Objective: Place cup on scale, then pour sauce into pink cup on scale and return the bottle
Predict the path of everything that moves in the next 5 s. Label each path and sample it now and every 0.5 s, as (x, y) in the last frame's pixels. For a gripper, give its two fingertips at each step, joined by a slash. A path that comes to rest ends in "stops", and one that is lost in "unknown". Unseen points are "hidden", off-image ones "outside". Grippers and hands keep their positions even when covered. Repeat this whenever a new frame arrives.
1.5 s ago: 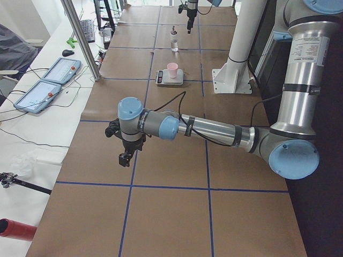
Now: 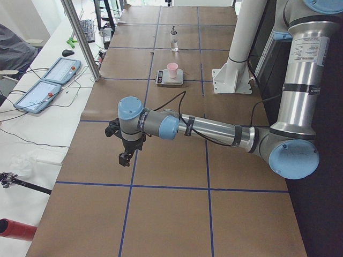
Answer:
robot's left gripper: (128, 165)/(139, 150) (129, 168)/(141, 153) (132, 172)/(144, 157) (139, 187)/(150, 170) (139, 190)/(150, 173) (139, 190)/(150, 173) (139, 190)/(150, 173) (139, 188)/(146, 170) stops

